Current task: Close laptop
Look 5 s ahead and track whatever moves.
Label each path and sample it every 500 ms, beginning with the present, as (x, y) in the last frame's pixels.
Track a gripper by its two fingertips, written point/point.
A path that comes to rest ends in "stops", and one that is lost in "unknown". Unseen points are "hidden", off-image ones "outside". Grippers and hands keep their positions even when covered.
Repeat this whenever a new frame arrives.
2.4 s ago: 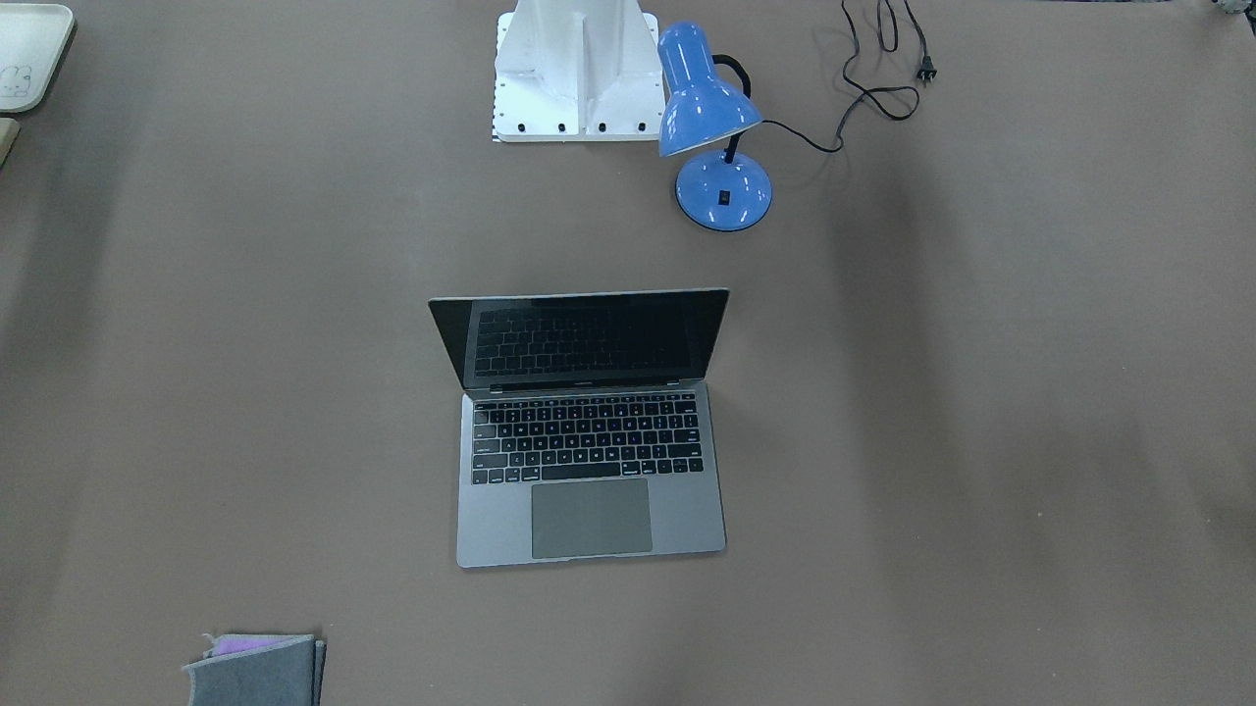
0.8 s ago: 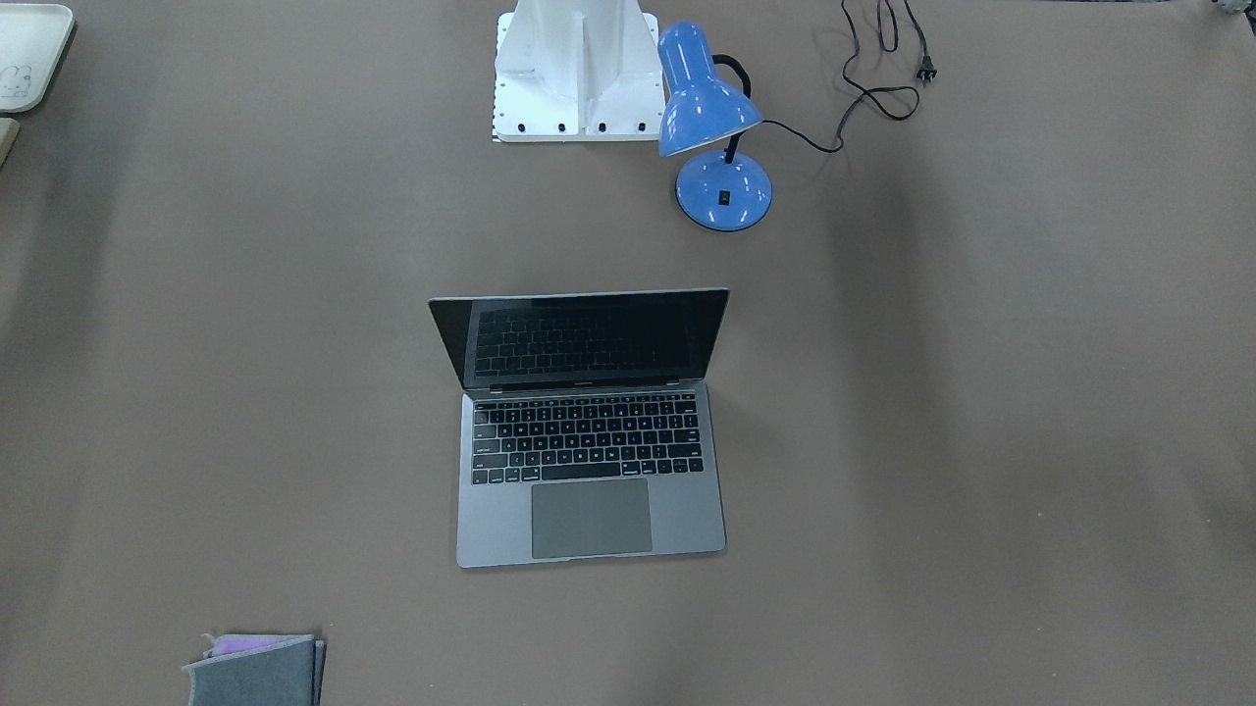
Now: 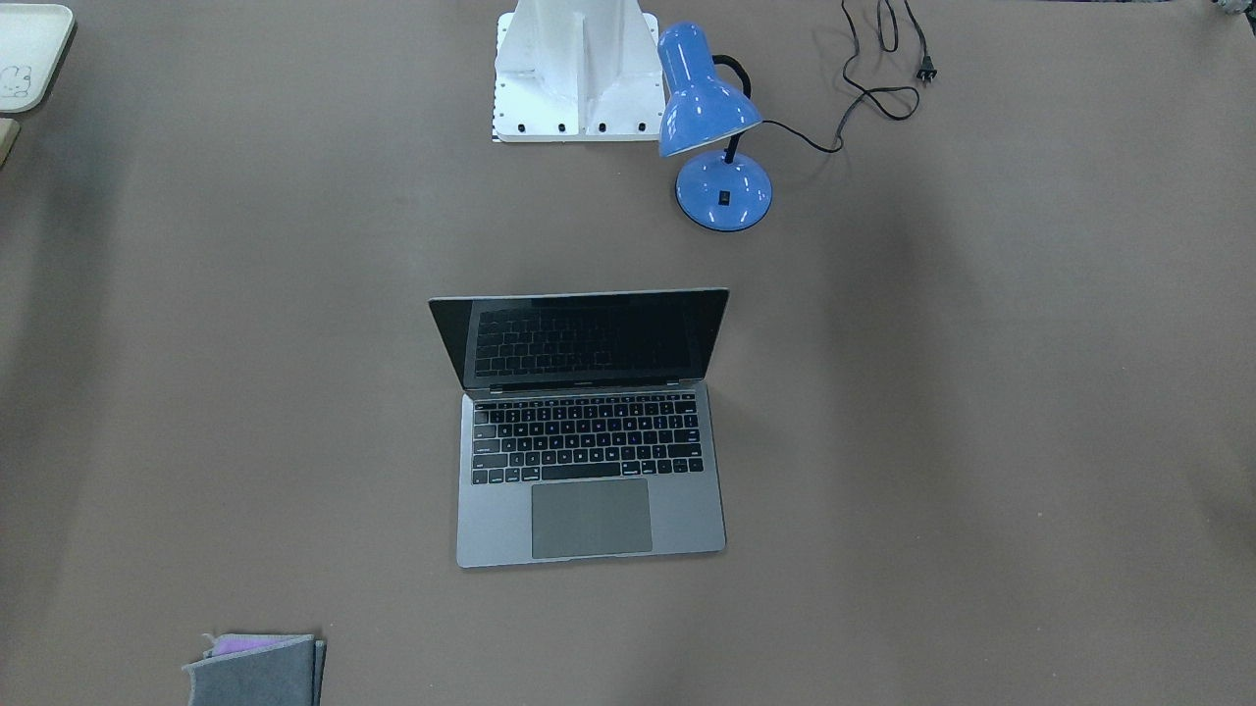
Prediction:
robot's left gripper: outside outside outside/(1206, 365) (1064, 376)/(986, 332) (878, 305)/(843, 281) (756, 237)/(756, 237) (713, 219)/(712, 219) (669, 248)/(669, 248) (670, 280)/(669, 280) (678, 292)/(678, 292) (680, 294)/(680, 294)
robot's right gripper: outside outside outside (97, 276)/(16, 299) (203, 237)/(152, 251) (283, 212)/(283, 212) (338, 208)/(338, 208) (365, 209)/(365, 209) (402, 221)/(402, 221) (438, 244)/(438, 244) (471, 276)/(471, 276)

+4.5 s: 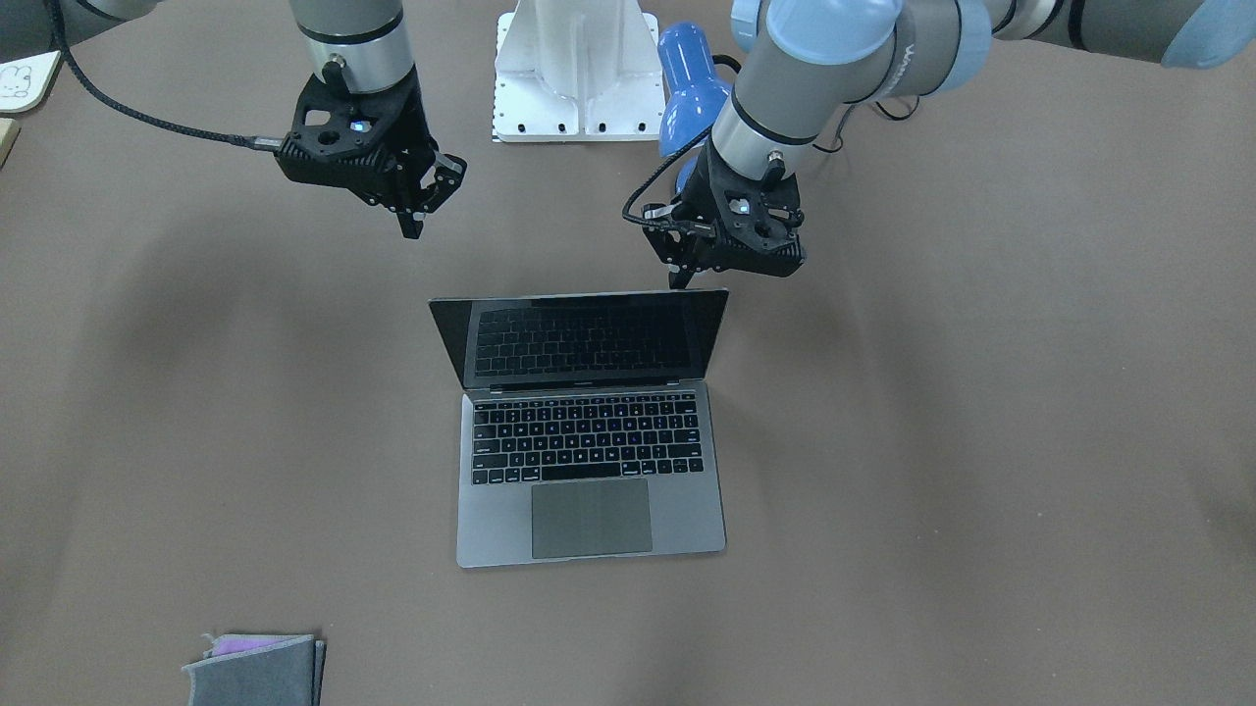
grey laptop: (585, 426) (585, 427) (585, 428) (588, 456) (589, 468) stops
robot's left gripper: (678, 291)/(678, 291) (680, 294)/(680, 294) (677, 296)/(677, 296) (679, 318)/(678, 318) (673, 361)/(673, 361) (683, 422)/(682, 422) (697, 456)/(697, 456) (695, 491)/(695, 491) (706, 518)/(705, 518) stops
robot's right gripper: (434, 242)/(434, 242) (470, 274)/(470, 274) (484, 303)/(484, 303) (479, 351)/(479, 351) (474, 394)/(474, 394) (478, 420)/(478, 420) (485, 450)/(485, 450) (477, 479)/(477, 479) (486, 507)/(486, 507) (492, 515)/(492, 515) (500, 508)/(500, 508)

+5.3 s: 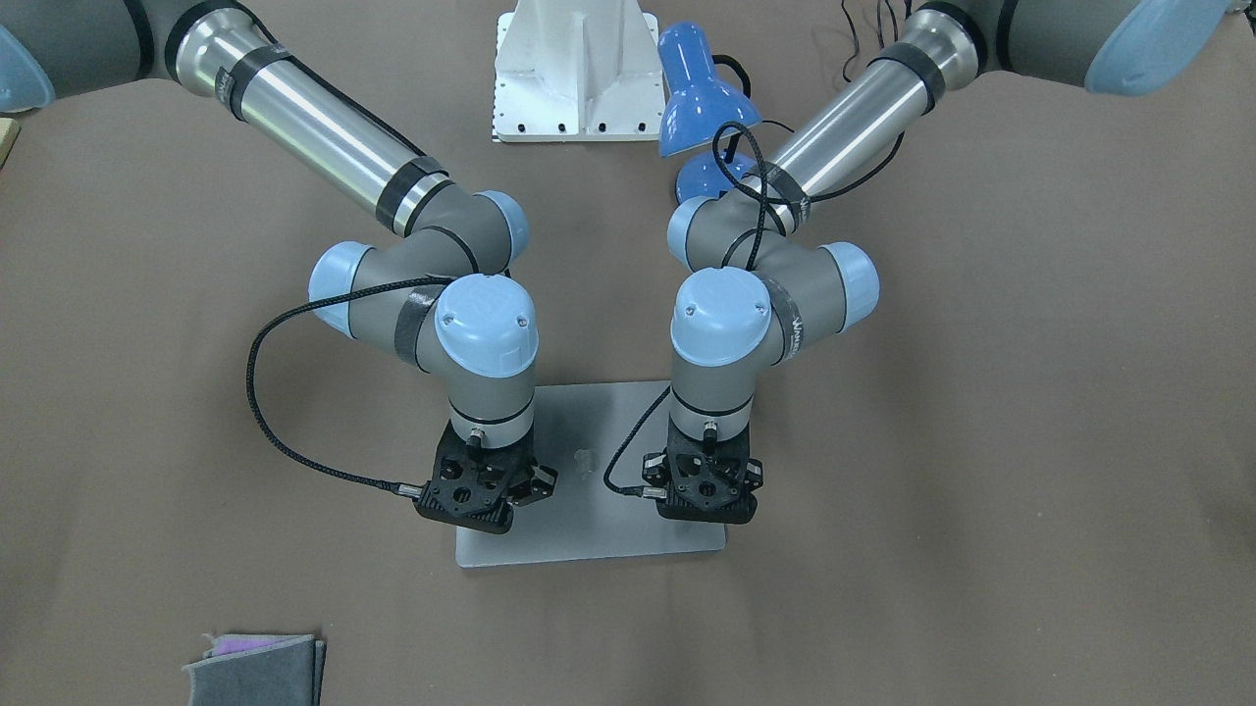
robot's left gripper: (696, 518)/(695, 518) (677, 499)/(675, 498) (768, 421)/(692, 404) (966, 344)/(871, 314) (1221, 319)/(1127, 283) outside outside stops
robot's right gripper: (501, 509)/(501, 509) (473, 508)/(473, 508) (363, 437)/(321, 430) (194, 323)/(97, 323) outside outside outside outside outside outside outside

